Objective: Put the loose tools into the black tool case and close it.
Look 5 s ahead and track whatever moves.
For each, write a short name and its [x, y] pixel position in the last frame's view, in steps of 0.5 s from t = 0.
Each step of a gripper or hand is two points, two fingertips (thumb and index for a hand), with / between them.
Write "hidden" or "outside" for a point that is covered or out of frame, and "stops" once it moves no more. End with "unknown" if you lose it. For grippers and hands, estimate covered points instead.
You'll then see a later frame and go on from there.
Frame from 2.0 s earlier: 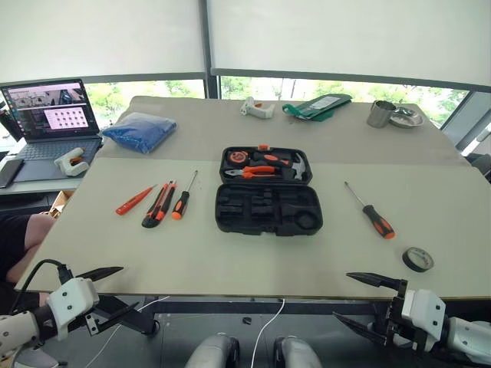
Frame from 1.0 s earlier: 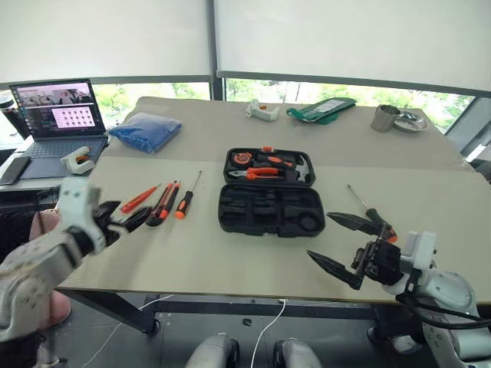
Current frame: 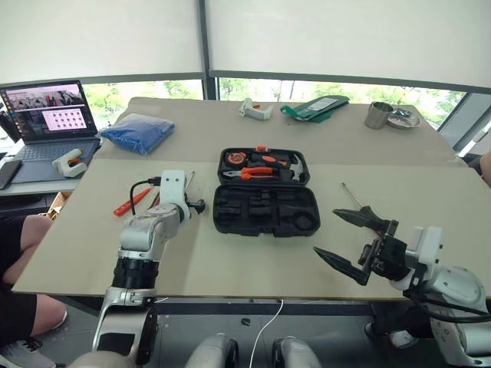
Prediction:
small orange and black screwdriver: [181, 200] [191, 193] [257, 175] [261, 192] [262, 192] [262, 192] [264, 194] [258, 194] [250, 194] [252, 195] [255, 195]
orange voltage tester pen: [132, 202] [134, 201] [139, 199] [137, 199] [138, 198] [139, 198] [142, 198] [135, 202] stops
orange and black utility knife: [156, 206] [159, 205] hidden [163, 202] [163, 202] [164, 202] [166, 203] hidden [156, 210] [157, 209] [160, 208]
black tape roll: hidden hidden hidden hidden hidden hidden hidden [418, 258] [411, 252] [416, 255] [420, 257]
left gripper: [172, 203]/[186, 205] [186, 196]/[196, 198] [246, 173]/[249, 178] [253, 190]/[255, 195] [253, 189]/[255, 195] [256, 187]/[258, 192] [263, 190]/[264, 194] [249, 164]/[260, 185] [213, 207]/[222, 241] [220, 215]/[227, 252] [225, 213]/[233, 251]
right gripper: [332, 210]/[313, 247] [333, 205]/[314, 241] [368, 202]/[346, 235] [364, 212]/[341, 245] [363, 211]/[340, 244] [362, 210]/[338, 243] [363, 211]/[338, 240] [421, 230]/[384, 248] [451, 249]/[412, 262] [405, 217]/[376, 229] [385, 215]/[372, 222]
human hand on the left: outside [31, 164]/[44, 164] [11, 166]/[19, 166] outside outside outside outside outside outside outside outside

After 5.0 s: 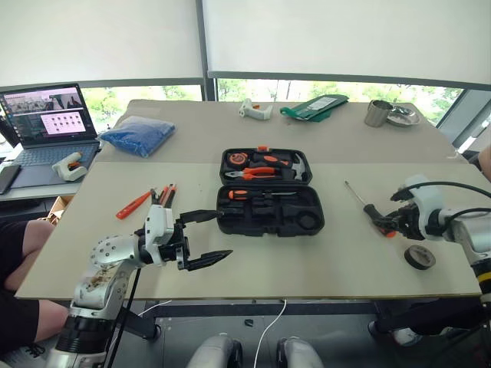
small orange and black screwdriver: [255, 195] [255, 195] [252, 195] [247, 194] [247, 194] [246, 193] [244, 193] [243, 193] [241, 194] stops
large orange and black screwdriver: [373, 213] [371, 213] [368, 211] [353, 180] [281, 188] [277, 198] [275, 196] [271, 197] [267, 198] stops
orange voltage tester pen: [134, 205] [134, 205] [131, 206] [125, 209] [125, 208] [123, 208] [120, 209] [119, 210] stops
orange and black utility knife: [160, 208] [160, 208] [156, 209] [150, 211] [150, 210] [149, 211] [146, 212] [145, 212] stops
black tape roll: [420, 257] [419, 257] [415, 254] [410, 250] [410, 250] hidden hidden hidden hidden [402, 247] hidden
black tool case: [269, 192] [269, 192] [266, 192] [261, 192] [260, 191] [260, 190] [257, 190] [256, 190] [254, 191] stops
left gripper: [225, 213]/[233, 251] [224, 213]/[233, 250] [227, 213]/[235, 251] [222, 212]/[232, 248] [209, 212]/[223, 245] [203, 212]/[218, 245] [203, 212]/[219, 244] [200, 206]/[219, 237] [201, 207]/[219, 237] [199, 209]/[219, 238] [155, 218]/[181, 238]
right gripper: [385, 215]/[372, 222] [387, 215]/[371, 225] [380, 216]/[363, 225] [368, 186]/[357, 197] [297, 183]/[292, 194] [289, 190]/[286, 200] [290, 187]/[287, 200] [290, 180]/[288, 202] [282, 182]/[284, 190] [269, 193]/[270, 199] [268, 180]/[265, 198]

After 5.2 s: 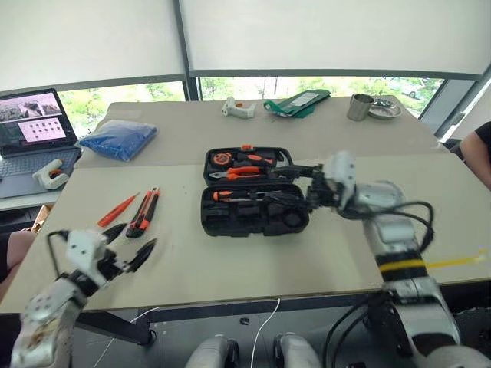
small orange and black screwdriver: [239, 195] [244, 194] [246, 193] [244, 193] [249, 192] [250, 192] [253, 192] stops
large orange and black screwdriver: [265, 199] [271, 199] [272, 199] [271, 199] [274, 198] [275, 198] [278, 199] stops
orange voltage tester pen: [117, 211] [123, 207] [124, 205] [125, 194] [156, 173] [229, 191] [248, 201] [247, 202] [250, 202] [249, 202] [246, 202]
orange and black utility knife: [143, 213] [149, 210] [150, 209] [148, 209] [151, 206] [151, 206] hidden hidden [159, 203] [160, 202] hidden
black tape roll: hidden hidden hidden hidden [412, 255] [412, 254] [415, 256] stops
black tool case: [253, 192] [258, 192] [260, 191] [258, 191] [262, 190] [263, 190] [266, 189] stops
left gripper: [127, 223]/[156, 238] [61, 242]/[97, 245] [92, 206]/[118, 211] [128, 183]/[141, 189] [162, 162]/[167, 168] [234, 185]/[235, 193] [249, 199]/[249, 205] [250, 199]/[249, 206] [253, 199]/[252, 206] [254, 197]/[251, 206] [244, 194]/[243, 201]
right gripper: [269, 171]/[265, 196] [289, 205]/[282, 238] [290, 191]/[276, 226] [299, 178]/[282, 214] [316, 175]/[299, 212] [325, 181]/[310, 217] [326, 189]/[313, 224] [326, 191]/[313, 226] [324, 188]/[310, 223] [320, 190]/[307, 225] [318, 191]/[305, 226]

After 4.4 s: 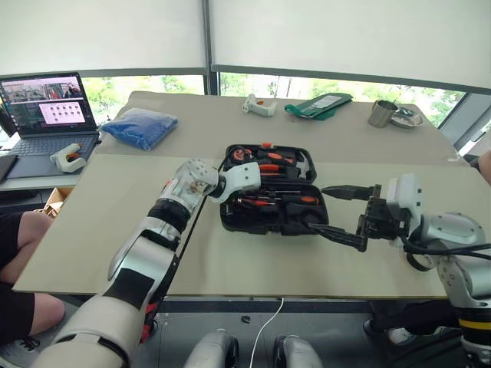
small orange and black screwdriver: [259, 192] [257, 192] [254, 191] [254, 191] [254, 191] [253, 191] [252, 191] [254, 191] [253, 191] [253, 191] [247, 191]
large orange and black screwdriver: [285, 199] [282, 199] [279, 199] [279, 199] [279, 199] [279, 199] [278, 199] [279, 199] [278, 199] [278, 199] [272, 198]
orange voltage tester pen: [250, 202] [247, 202] [243, 202] [245, 203] [245, 203] [245, 203] [244, 203] [245, 204] [245, 204] [245, 204] [239, 204]
orange and black utility knife: [160, 202] hidden hidden hidden hidden hidden hidden [154, 205] hidden hidden [148, 208]
black tool case: [273, 190] [270, 190] [268, 189] [268, 189] [268, 189] [267, 189] [265, 189] [267, 189] [266, 189] [266, 189] [260, 189]
left gripper: [255, 198]/[253, 207] [246, 195]/[245, 202] [236, 192]/[236, 197] [239, 194]/[238, 199] [241, 196]/[240, 201] [242, 199]/[241, 203] [242, 202]/[241, 206] [249, 195]/[248, 200] [248, 199]/[247, 204] [245, 197]/[245, 202] [183, 202]/[191, 215]
right gripper: [321, 189]/[307, 225] [319, 191]/[305, 226] [317, 192]/[304, 227] [316, 196]/[303, 229] [315, 196]/[302, 228] [315, 198]/[301, 229] [314, 199]/[301, 231] [314, 199]/[301, 231] [315, 196]/[300, 228] [314, 199]/[299, 229] [327, 199]/[311, 232]

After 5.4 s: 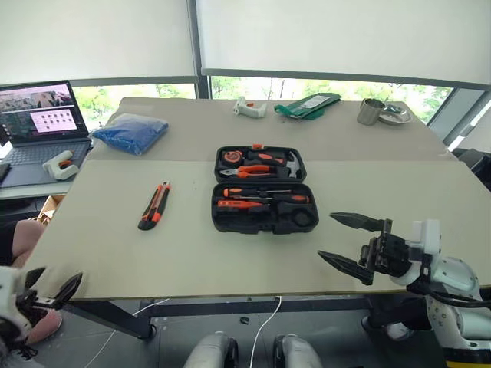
orange voltage tester pen: [242, 204] [243, 205] [238, 205] [246, 205] [241, 204] [242, 204] [244, 205] [245, 205] [248, 206] [249, 208] [251, 211]
orange and black utility knife: [154, 207] [155, 207] [152, 207] [201, 186] [265, 217] [254, 216] [258, 216] [257, 220] [260, 221] [261, 223] [264, 226]
black tool case: [264, 190] [265, 191] [260, 190] [269, 191] [263, 189] [265, 189] [267, 190] [265, 191] [268, 192] [270, 194] [272, 196]
left gripper: [45, 268]/[82, 273] [112, 204]/[143, 209] [153, 200]/[169, 205] [202, 180]/[210, 192] [265, 214]/[264, 225] [259, 213]/[257, 224] [262, 213]/[260, 224] [258, 191]/[260, 199] [260, 203]/[261, 209] [263, 211]/[263, 216] [267, 214]/[266, 219]
right gripper: [329, 215]/[318, 251] [318, 199]/[306, 239] [314, 193]/[302, 232] [331, 204]/[321, 242] [354, 218]/[341, 254] [359, 211]/[344, 245] [358, 208]/[342, 242] [356, 205]/[339, 237] [352, 206]/[335, 239] [349, 210]/[332, 242] [347, 212]/[330, 243]

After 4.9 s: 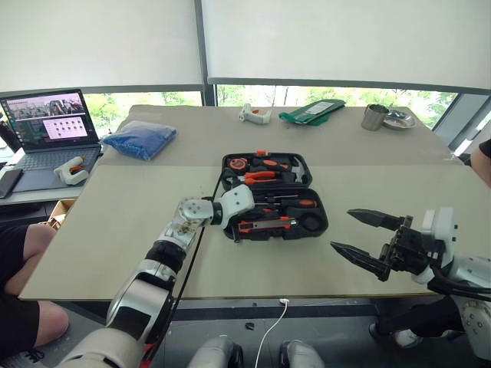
small orange and black screwdriver: [257, 198] [259, 198] [257, 199] [259, 199] [257, 199] [256, 199] [255, 199] [246, 199] [253, 196] [249, 196] [245, 196]
large orange and black screwdriver: [283, 203] [285, 204] [282, 205] [285, 205] [283, 205] [282, 205] [282, 204] [272, 202] [281, 202] [276, 201] [272, 200]
orange voltage tester pen: [250, 211] [252, 212] [250, 212] [252, 212] [250, 213] [248, 213] [247, 212] [239, 212] [246, 210] [242, 210] [239, 210]
orange and black utility knife: [263, 225] [265, 226] [263, 227] [264, 227] [263, 228] [262, 228] [260, 228] [253, 227] [260, 225] [256, 225] [252, 225]
black tape roll: hidden hidden hidden [422, 259] [421, 259] [420, 258] [418, 257] [372, 222] [315, 215] [309, 216] [303, 217]
black tool case: [272, 196] [274, 196] [272, 197] [273, 196] [271, 197] [270, 197] [269, 196] [260, 195] [268, 194] [264, 194] [259, 193]
left gripper: [265, 213]/[264, 219] [274, 218]/[272, 223] [278, 215]/[275, 222] [255, 199]/[274, 233] [250, 212]/[263, 248] [244, 224]/[252, 263] [243, 234]/[248, 274] [226, 223]/[237, 256] [215, 214]/[230, 245] [208, 201]/[220, 220] [201, 188]/[210, 196]
right gripper: [347, 212]/[331, 243] [346, 214]/[329, 245] [346, 218]/[329, 248] [430, 233]/[398, 257] [427, 242]/[398, 264] [424, 250]/[399, 272] [414, 255]/[402, 266] [372, 222]/[366, 229] [313, 212]/[310, 218] [318, 196]/[314, 203] [323, 180]/[318, 188]

